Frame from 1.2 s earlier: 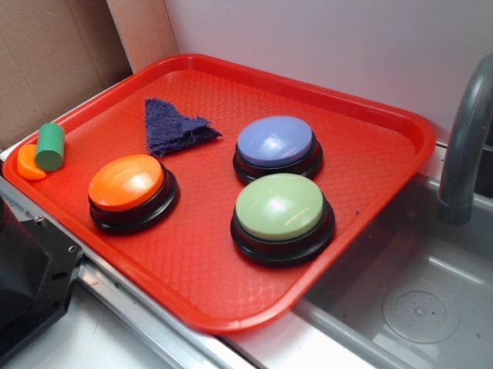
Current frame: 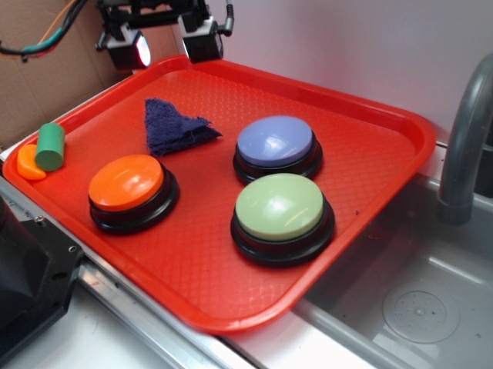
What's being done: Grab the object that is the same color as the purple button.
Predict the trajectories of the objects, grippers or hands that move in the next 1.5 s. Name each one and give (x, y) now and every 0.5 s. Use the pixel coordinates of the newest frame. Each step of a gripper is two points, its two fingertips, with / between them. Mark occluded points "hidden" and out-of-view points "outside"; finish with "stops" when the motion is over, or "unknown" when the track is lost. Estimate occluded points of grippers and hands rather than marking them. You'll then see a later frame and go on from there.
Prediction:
robot's right gripper: (144, 77)/(202, 69) (148, 122)/(198, 111) (170, 137)/(206, 128) (165, 110)/(189, 109)

